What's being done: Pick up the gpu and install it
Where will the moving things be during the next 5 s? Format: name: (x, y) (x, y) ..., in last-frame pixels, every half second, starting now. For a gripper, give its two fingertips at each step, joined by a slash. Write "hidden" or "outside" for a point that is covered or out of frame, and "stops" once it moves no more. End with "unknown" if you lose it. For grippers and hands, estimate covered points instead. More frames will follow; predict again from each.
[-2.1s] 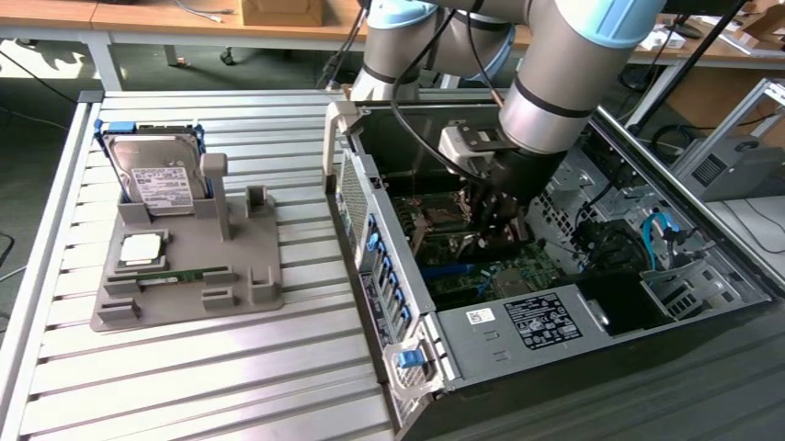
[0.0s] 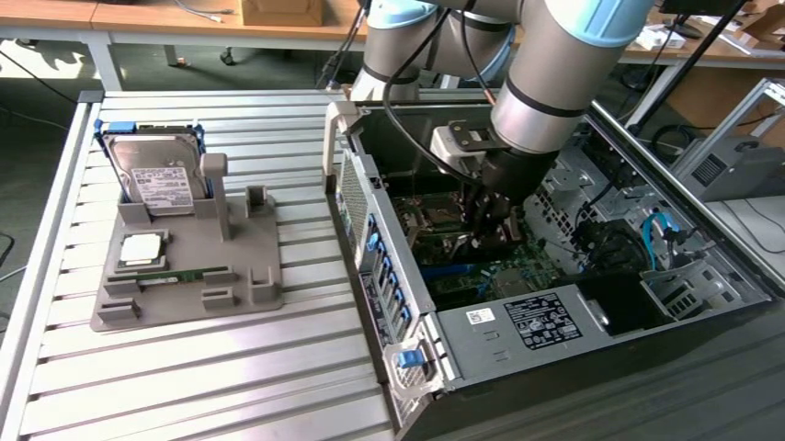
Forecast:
small dark graphics card: (482, 243) (478, 243) (475, 243) (473, 243) (471, 244) (469, 244) (467, 245) (465, 248) (464, 250) stops
gripper: (465, 241)/(470, 252) (462, 241)/(467, 252) (460, 242)/(465, 252) (458, 242)/(463, 253) (457, 242)/(461, 253) (455, 243)/(460, 253) (454, 244)/(459, 255) (453, 246)/(457, 257) (451, 248)/(456, 259) stops

